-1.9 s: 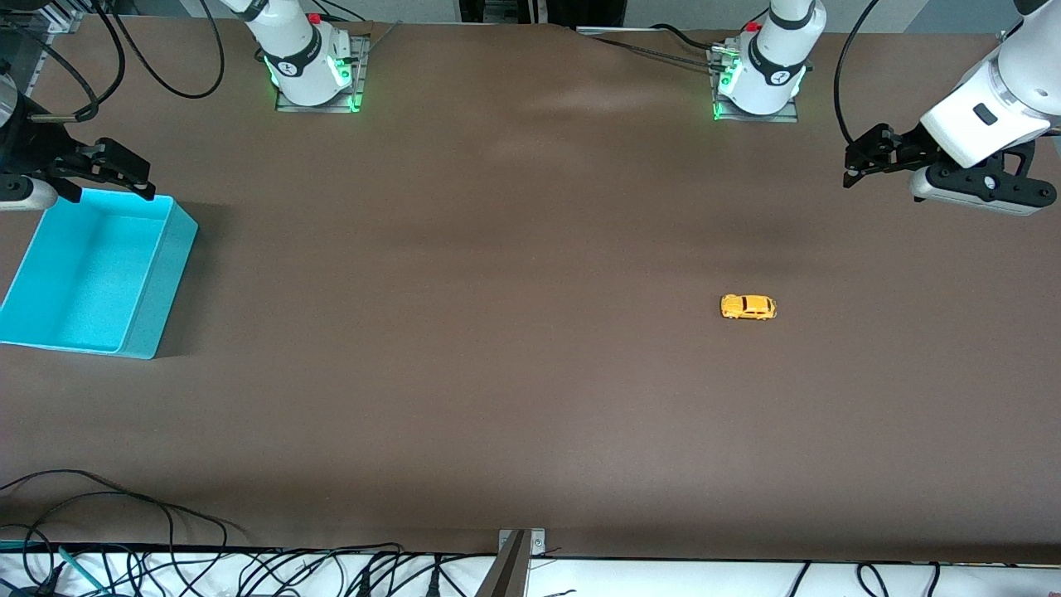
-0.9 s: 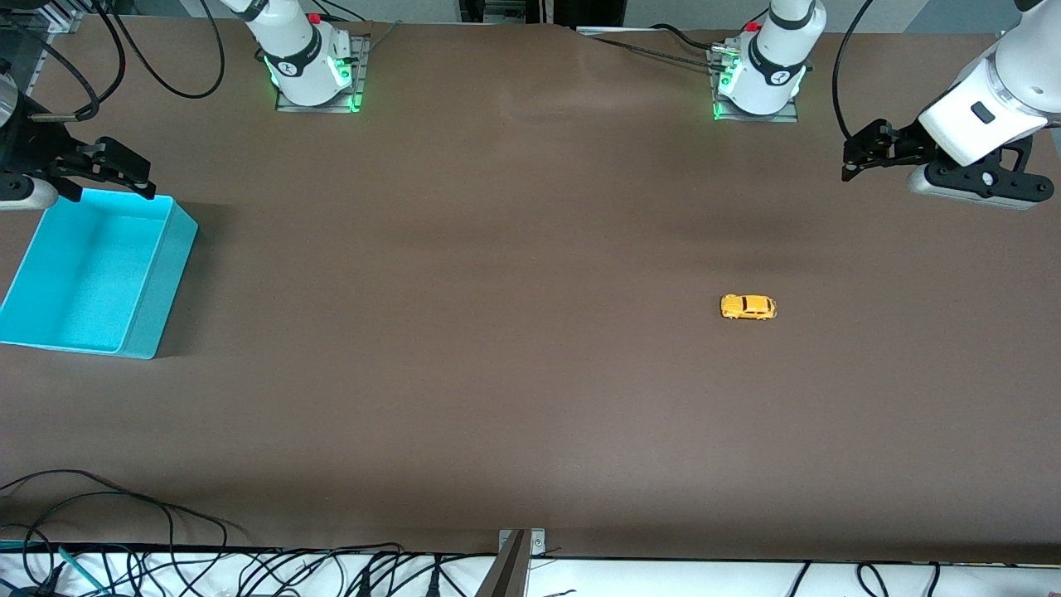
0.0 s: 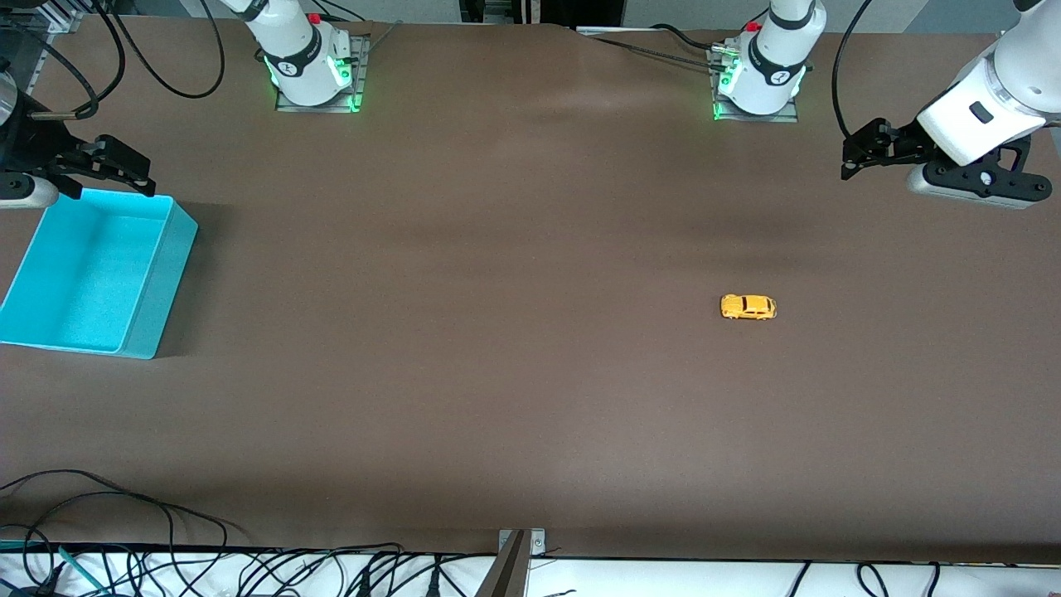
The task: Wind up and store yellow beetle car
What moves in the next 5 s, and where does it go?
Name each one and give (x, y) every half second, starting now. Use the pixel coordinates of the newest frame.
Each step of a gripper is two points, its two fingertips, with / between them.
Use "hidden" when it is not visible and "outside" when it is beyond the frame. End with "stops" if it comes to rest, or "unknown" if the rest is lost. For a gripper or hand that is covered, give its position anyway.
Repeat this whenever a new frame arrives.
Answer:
robot's left gripper: (847, 173)/(911, 184) (847, 173)/(911, 183) (847, 172)/(911, 183) (847, 172)/(911, 183) (847, 170)/(911, 181) (839, 159)/(901, 173) (823, 198)/(870, 236) (800, 237)/(825, 285) (772, 264)/(781, 309) (754, 287)/(757, 328) (749, 281)/(752, 322)

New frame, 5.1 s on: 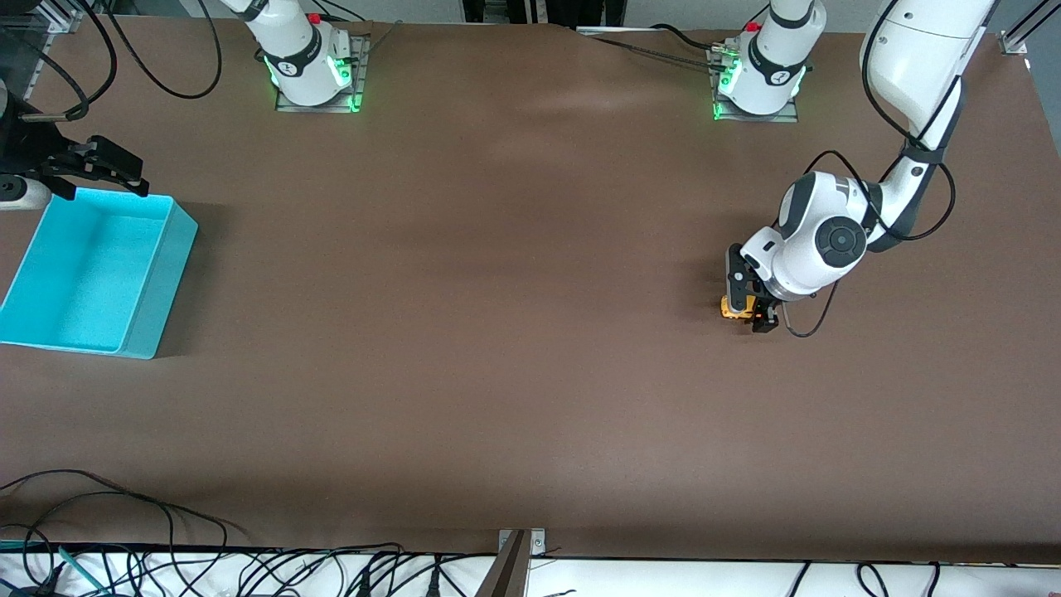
yellow beetle toy car: (748, 307) (748, 304) (751, 303) (774, 305) (815, 307) (829, 308) (837, 308) (845, 309) (857, 310) (866, 310) (869, 310)
robot's left gripper: (749, 282)/(751, 321) (748, 292)/(749, 312) (750, 293)/(751, 312) (774, 295)/(776, 315) (814, 297)/(816, 317) (830, 298)/(832, 318) (836, 299)/(838, 319) (844, 300)/(845, 320) (857, 301)/(859, 320) (868, 301)/(870, 321) (869, 301)/(871, 321)

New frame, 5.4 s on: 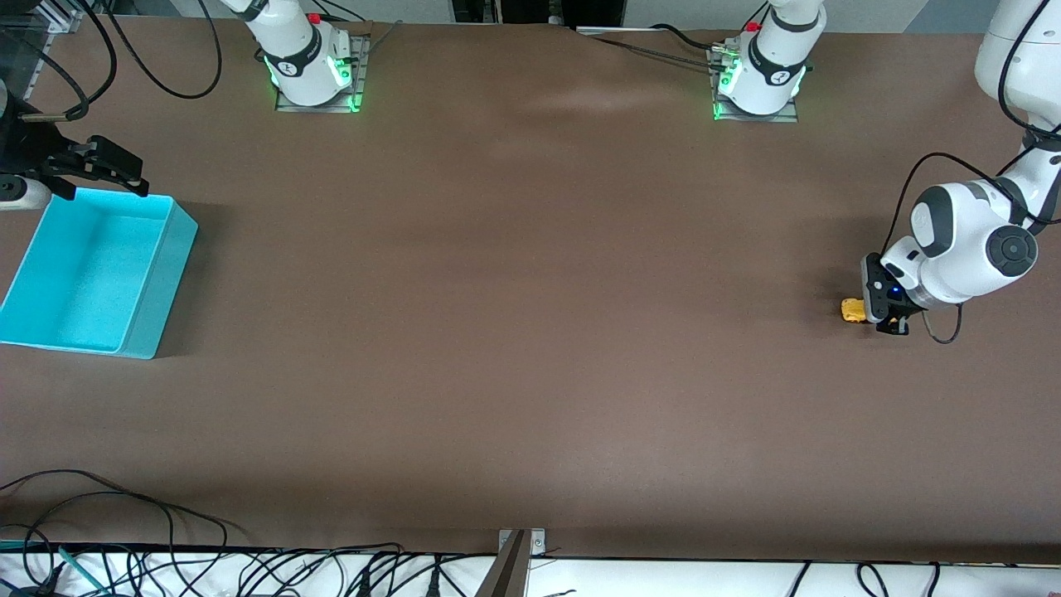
yellow beetle toy car: (869, 310) (869, 310) (869, 310) (869, 310) (870, 310) (872, 310) (874, 310) (850, 309) (663, 302) (440, 295) (247, 296)
robot's left gripper: (869, 301)/(871, 321) (869, 301)/(871, 321) (870, 301)/(871, 321) (870, 301)/(871, 321) (870, 301)/(872, 321) (873, 301)/(876, 321) (873, 301)/(876, 321) (882, 295)/(887, 330) (938, 266)/(945, 314) (977, 244)/(995, 297) (949, 212)/(973, 268)

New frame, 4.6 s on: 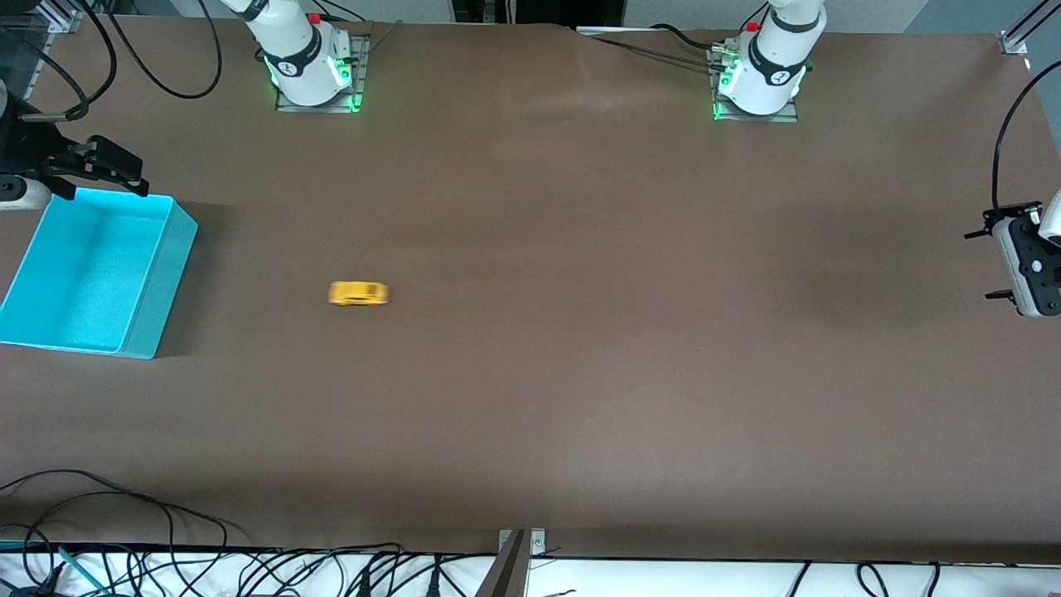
yellow beetle toy car: (358, 294) (216, 297) (219, 297) (219, 297) (219, 297) (219, 297) (219, 297) (219, 297) (219, 298) (214, 292) (201, 270)
robot's left gripper: (973, 238)/(993, 292) (935, 202)/(961, 257) (893, 166)/(933, 218) (855, 152)/(903, 196) (857, 173)/(918, 206) (872, 177)/(939, 187) (879, 176)/(946, 184) (890, 170)/(956, 175) stops
robot's right gripper: (75, 193)/(142, 190) (78, 195)/(144, 192) (102, 206)/(166, 201) (134, 242)/(195, 234) (183, 276)/(232, 253) (192, 290)/(224, 252) (200, 315)/(217, 274) (211, 322)/(224, 282) (210, 321)/(223, 284) (215, 306)/(221, 287) (202, 284)/(207, 262)

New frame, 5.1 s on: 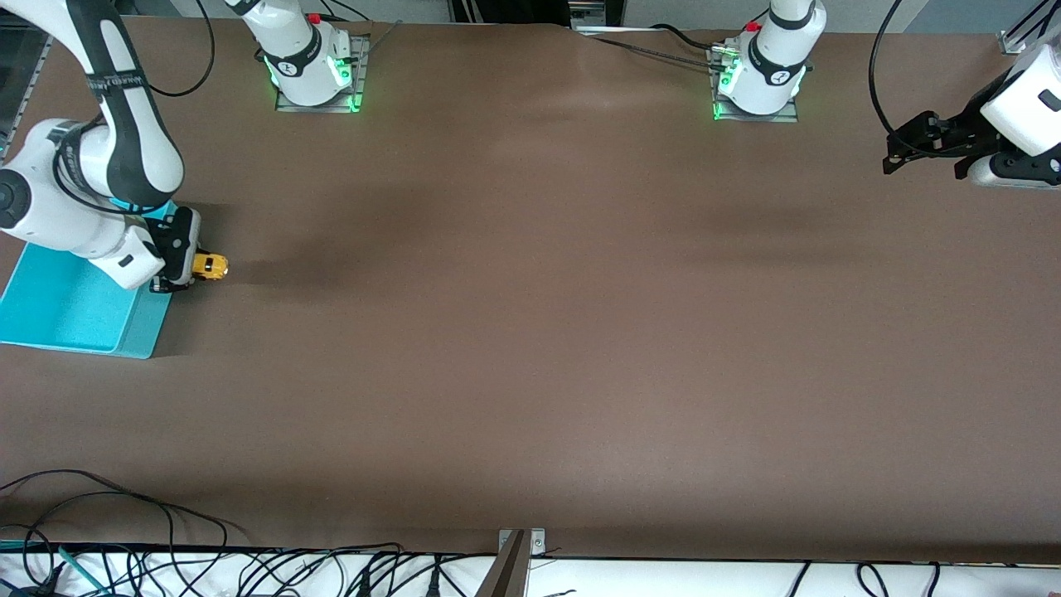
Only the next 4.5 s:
yellow beetle toy car: (199, 265) (147, 237) (90, 216) (98, 230) (108, 246) stops
robot's right gripper: (199, 277)/(202, 256) (137, 247)/(136, 225) (94, 228)/(88, 209) (97, 248)/(90, 230) (116, 258)/(110, 241) (116, 264)/(106, 231) (99, 262)/(92, 221) (105, 272)/(114, 225) (122, 278)/(157, 235) (119, 257)/(177, 234)

